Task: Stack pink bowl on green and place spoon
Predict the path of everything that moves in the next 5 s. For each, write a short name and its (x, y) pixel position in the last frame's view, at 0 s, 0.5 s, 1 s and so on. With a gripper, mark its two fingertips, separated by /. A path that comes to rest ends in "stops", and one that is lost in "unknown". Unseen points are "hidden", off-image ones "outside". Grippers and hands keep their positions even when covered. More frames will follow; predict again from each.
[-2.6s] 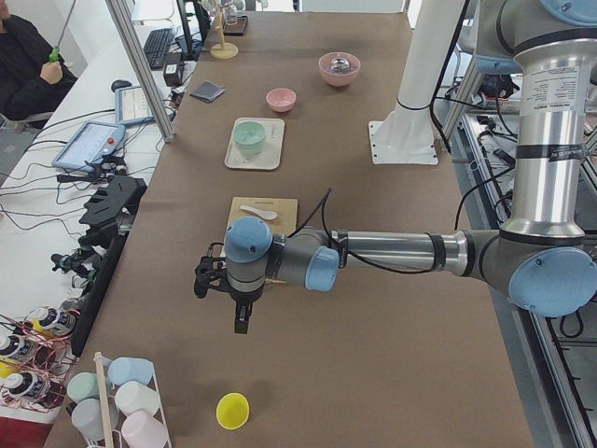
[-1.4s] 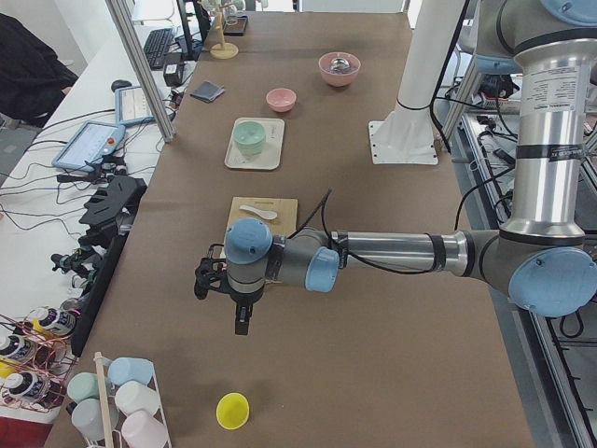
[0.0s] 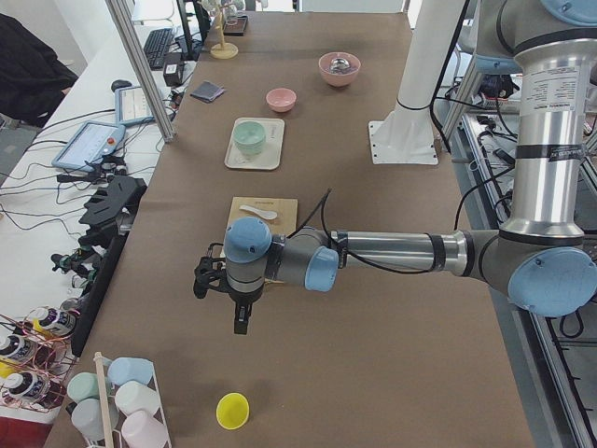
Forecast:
small pink bowl: (281, 100) (281, 100) (281, 100) (281, 100) (281, 100) (283, 99) (284, 98) (283, 96) (278, 93) (272, 91) (269, 90)
robot's left gripper: (242, 328)/(248, 294) (229, 303)/(238, 272) (218, 279)/(230, 250) (211, 253)/(224, 226) (222, 223)/(234, 200) (229, 204)/(239, 182) (230, 198)/(241, 176) (230, 199)/(241, 177) (234, 196)/(245, 176) (244, 201)/(255, 184) (242, 213)/(254, 196)
robot's right gripper: (296, 9)/(296, 2) (290, 9)/(289, 2) (282, 22)/(279, 16) (271, 46)/(269, 40) (274, 74)/(272, 67) (287, 92)/(284, 85) (286, 99)/(283, 94) (281, 91)/(281, 91) (277, 87)/(276, 87) (272, 87)/(272, 87) (270, 87)/(270, 87)

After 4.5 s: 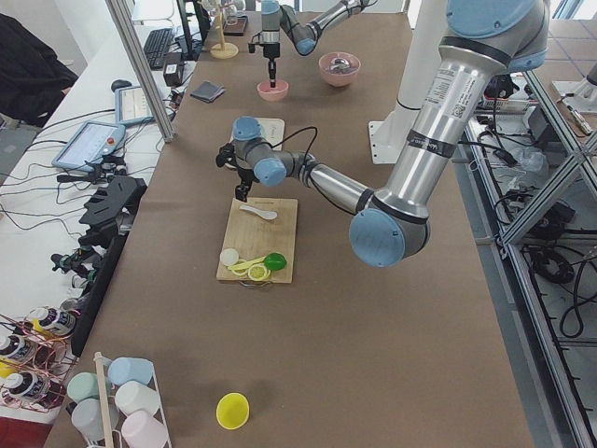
small pink bowl: (272, 91) (269, 90) (265, 90) (263, 89) (261, 89) (255, 96) (248, 103) (241, 111) (243, 114) (245, 117) (248, 120)
white spoon: (259, 212) (259, 212) (259, 212) (259, 210) (258, 208) (255, 201) (251, 194) (247, 187) stops
robot's left gripper: (244, 202)/(255, 184) (242, 213)/(254, 196) (243, 218)/(255, 202) (248, 215)/(257, 203) (250, 206)/(252, 204) (243, 195)/(244, 194) (235, 185)/(235, 183) stops
robot's right gripper: (272, 87)/(272, 87) (270, 87)/(270, 87) (266, 86)/(266, 86) (262, 86)/(262, 85) (261, 85)/(261, 85) (261, 85)/(261, 85) (254, 95)/(254, 95) (243, 107)/(244, 107) (244, 114)/(245, 114) (248, 118)/(248, 118) (251, 116)/(252, 116)

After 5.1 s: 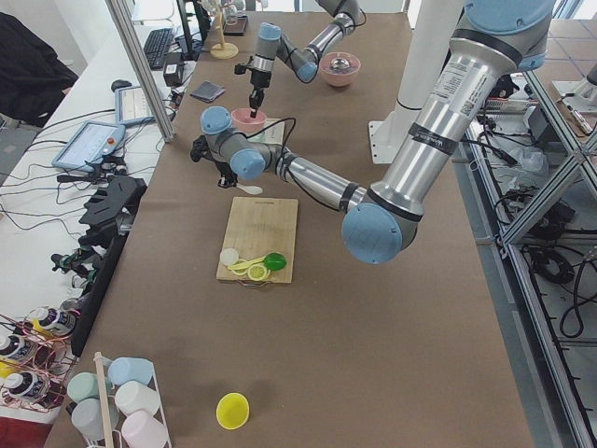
small pink bowl: (248, 120) (249, 122) (250, 123) (249, 123) (248, 127) (247, 130) stops
white spoon: (246, 189) (246, 189) (246, 190) (246, 190) (246, 190) (245, 187) (233, 148) (228, 126) (231, 123) (235, 128) (240, 133)
robot's left gripper: (233, 185)/(234, 184) (233, 186)/(234, 184) (233, 186)/(234, 185) (233, 188)/(234, 186) (233, 188)/(234, 186) (233, 186)/(233, 185) (226, 155)/(226, 153) (222, 124)/(222, 122) (228, 116)/(229, 115) (230, 120)/(231, 118) (228, 122)/(232, 102)
robot's right gripper: (252, 117)/(252, 117) (255, 119)/(255, 119) (255, 119)/(255, 119) (252, 119)/(253, 118) (249, 118)/(251, 117) (246, 116)/(248, 114) (238, 94)/(246, 92) (244, 67)/(250, 66) (246, 64)/(251, 63) stops

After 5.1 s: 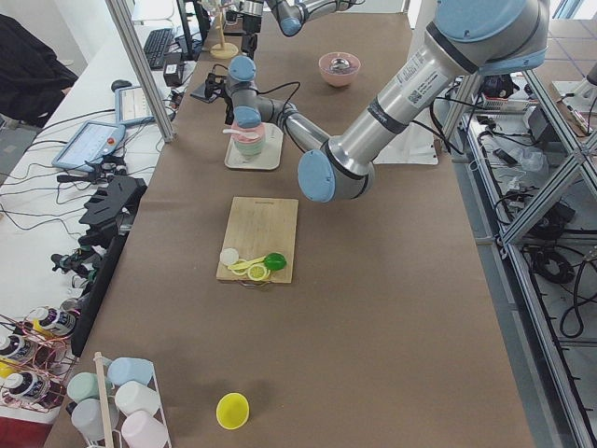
robot's left gripper: (227, 122)/(231, 101) (192, 148)/(201, 126) (166, 200)/(182, 177) (164, 262)/(181, 239) (183, 280)/(198, 254) (194, 296)/(206, 267) (208, 323)/(220, 291) (215, 328)/(227, 296) stops
robot's right gripper: (244, 61)/(250, 59) (246, 40)/(249, 37) (260, 25)/(260, 19) (270, 24)/(271, 14) (281, 21)/(280, 12) (288, 11)/(287, 3) (294, 11)/(293, 4) stops

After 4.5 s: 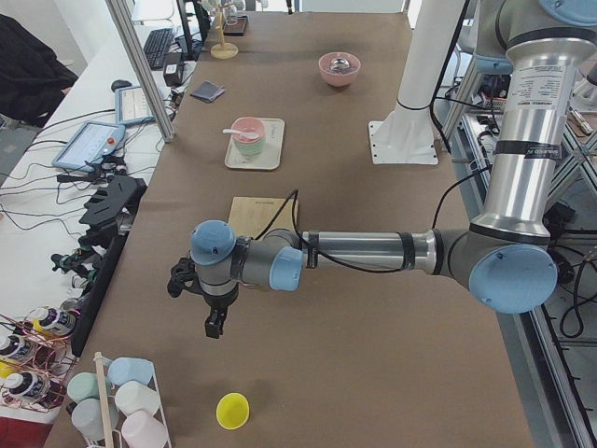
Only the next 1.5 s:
robot's left gripper: (219, 331)/(230, 299) (218, 331)/(230, 298) (230, 325)/(238, 291) (232, 322)/(239, 289)

